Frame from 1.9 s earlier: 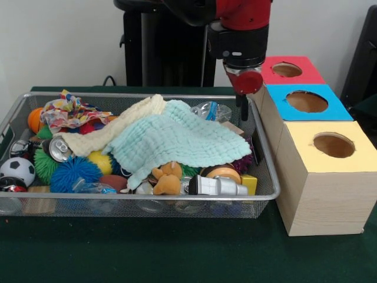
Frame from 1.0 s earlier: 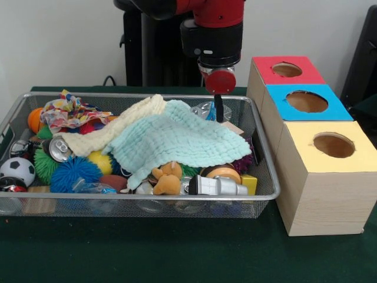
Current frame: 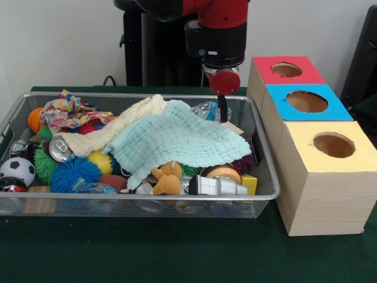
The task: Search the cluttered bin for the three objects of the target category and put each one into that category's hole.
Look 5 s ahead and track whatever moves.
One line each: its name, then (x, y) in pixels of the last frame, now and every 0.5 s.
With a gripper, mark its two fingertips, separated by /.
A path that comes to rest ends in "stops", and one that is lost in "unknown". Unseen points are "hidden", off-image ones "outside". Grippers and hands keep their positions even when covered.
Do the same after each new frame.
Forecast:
clear plastic bottle with blue label: (210, 112) (210, 112) (210, 112) (215, 114) (217, 114) (216, 114) (217, 114) (227, 114) (230, 110) (235, 105) (235, 105)
gripper: (224, 110)/(227, 120) (215, 107)/(217, 117) (197, 102)/(198, 112) (216, 106)/(220, 116) (222, 107)/(226, 117) (205, 106)/(207, 115) (201, 104)/(204, 114) (209, 97)/(212, 107) (223, 82)/(228, 91) (250, 73)/(257, 81) (254, 71)/(262, 79)

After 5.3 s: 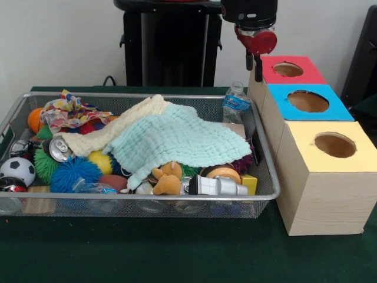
gripper: (254, 70)/(261, 79) (261, 61)/(268, 69) (277, 59)/(285, 68) (282, 64)/(290, 72) (274, 69)/(281, 78) (263, 73)/(268, 82) (260, 74)/(266, 83) (255, 75)/(261, 84) (251, 78)/(257, 87) (248, 83)/(254, 91) (244, 86)/(250, 95)

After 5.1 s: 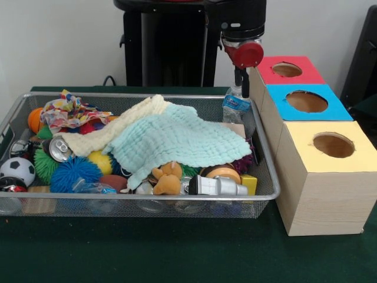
clear plastic bottle with blue label: (235, 105) (235, 105) (235, 105) (235, 105) (235, 105) (235, 105) (235, 105) (228, 109) (219, 113) stops
gripper: (243, 86)/(250, 95) (236, 88)/(241, 96) (235, 87)/(240, 96) (232, 82)/(237, 91) (229, 75)/(236, 83) (245, 80)/(254, 87) (245, 82)/(254, 89) (233, 83)/(241, 90) (230, 84)/(237, 91) (230, 84)/(237, 91) (226, 79)/(230, 87)

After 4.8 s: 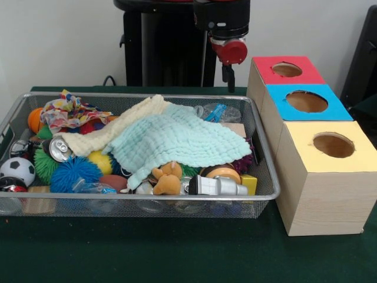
gripper: (229, 83)/(235, 91) (224, 76)/(227, 85) (248, 83)/(254, 92) (249, 91)/(256, 99) (231, 95)/(236, 103) (227, 95)/(232, 104) (232, 96)/(237, 105) (230, 89)/(234, 99) (226, 93)/(229, 103) (227, 98)/(231, 108) (228, 103)/(234, 113)

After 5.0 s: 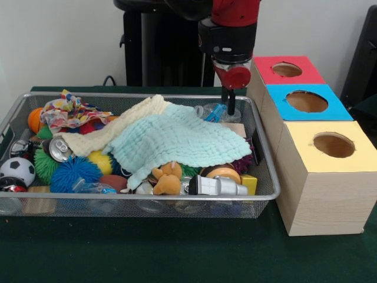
clear plastic bottle with blue label: (219, 113) (221, 118) (223, 121) (224, 122) (225, 120) (226, 112) (226, 101) (242, 82) (272, 54) (275, 33) (279, 36)
gripper: (228, 103)/(234, 113) (226, 117)/(233, 126) (226, 121)/(233, 129) (230, 125)/(233, 130) (231, 125)/(233, 130) (232, 113)/(234, 117) (232, 101)/(234, 105) (250, 82)/(251, 86) (279, 52)/(281, 56) (282, 34)/(281, 37) (285, 34)/(284, 37)

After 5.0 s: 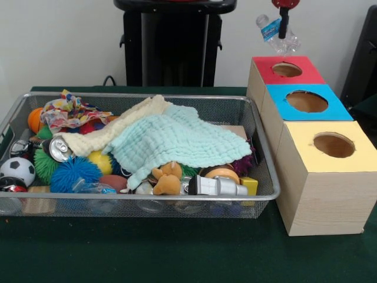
clear plastic bottle with blue label: (279, 36) (295, 41) (305, 50) (307, 51) (305, 45) (313, 43) (321, 48) (321, 57) (320, 67) (321, 73) (318, 76)
gripper: (284, 34)/(284, 37) (301, 38)/(301, 38) (309, 46)/(309, 46) (311, 48)/(311, 49) (307, 40)/(306, 40) (317, 39)/(317, 39) (328, 43)/(327, 43) (326, 53)/(326, 53) (324, 62)/(324, 62) (325, 68)/(325, 68) (315, 75)/(315, 75)

